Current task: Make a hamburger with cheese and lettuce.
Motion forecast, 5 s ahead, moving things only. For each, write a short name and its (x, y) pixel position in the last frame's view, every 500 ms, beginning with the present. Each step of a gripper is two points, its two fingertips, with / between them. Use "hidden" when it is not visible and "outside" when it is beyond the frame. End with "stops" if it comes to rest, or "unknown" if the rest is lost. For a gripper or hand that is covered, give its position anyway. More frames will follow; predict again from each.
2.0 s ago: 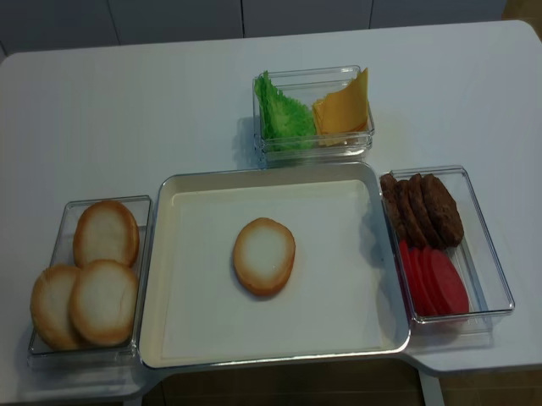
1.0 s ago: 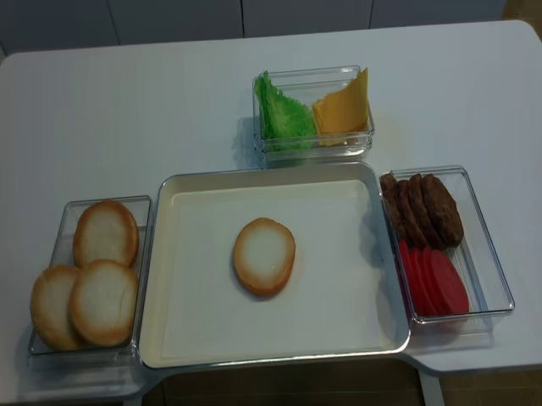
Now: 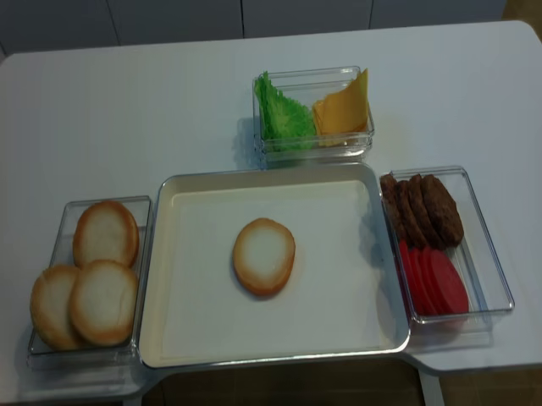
black robot gripper: outside outside (481, 135)/(518, 155) (380, 42)/(420, 57) (305, 54)/(340, 64) (286, 73)/(319, 81) (267, 92)/(299, 99) (267, 97)/(291, 102) (271, 99)/(285, 102) (274, 100)/(280, 101) (274, 96)/(279, 97)

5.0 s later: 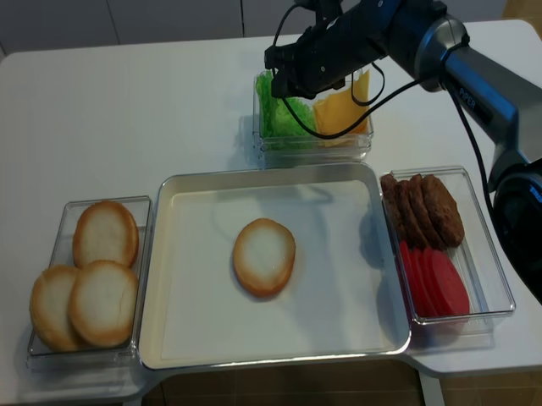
green lettuce leaf: (284, 113) (284, 111) (284, 101) (285, 91) (287, 87) (293, 78) (301, 87) (305, 101) (313, 105) (323, 126) (332, 147)
black robot gripper: (274, 96)/(279, 97) (274, 95)/(279, 96) (275, 83)/(280, 84) (280, 68)/(285, 69) (282, 61)/(287, 62) (288, 50)/(293, 51) (296, 54)/(301, 55) (300, 67)/(305, 68) (308, 70)/(313, 71) (318, 91)/(323, 92) (328, 112)/(333, 113)

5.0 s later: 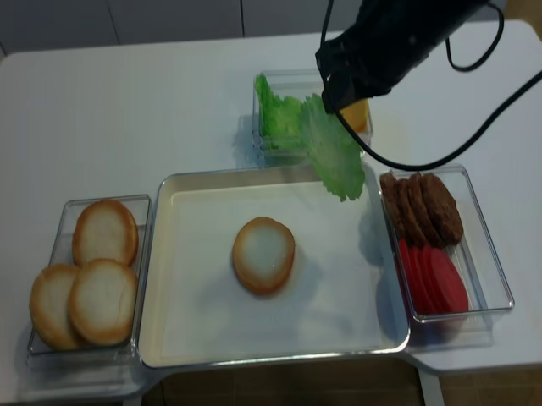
green lettuce leaf: (332, 147) (328, 156) (324, 165) (319, 169) (315, 172) (309, 181) (300, 194) (288, 208) (284, 209) (282, 213) (277, 223)
black robot gripper: (328, 112)/(333, 113) (323, 124)/(328, 125) (319, 137)/(324, 138) (314, 142)/(319, 143) (310, 143)/(315, 144) (304, 152)/(309, 153) (296, 166)/(301, 166) (281, 183)/(286, 184) (275, 186)/(280, 186) (271, 190)/(276, 191) (262, 202)/(267, 202)

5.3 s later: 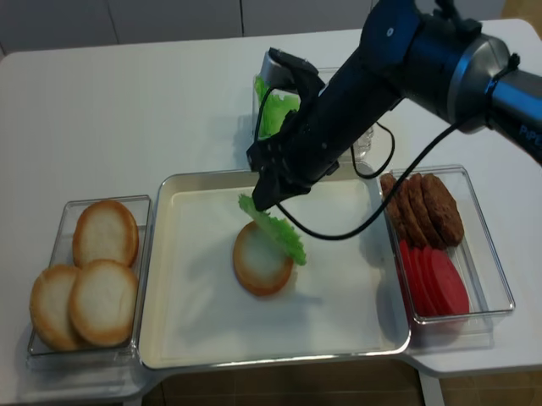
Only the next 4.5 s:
green lettuce leaf: (274, 229) (268, 248) (262, 261) stops
black robot gripper: (257, 209)/(262, 210) (243, 232)/(251, 233) (241, 236)/(258, 235) (251, 222)/(275, 221) outside outside outside outside outside outside

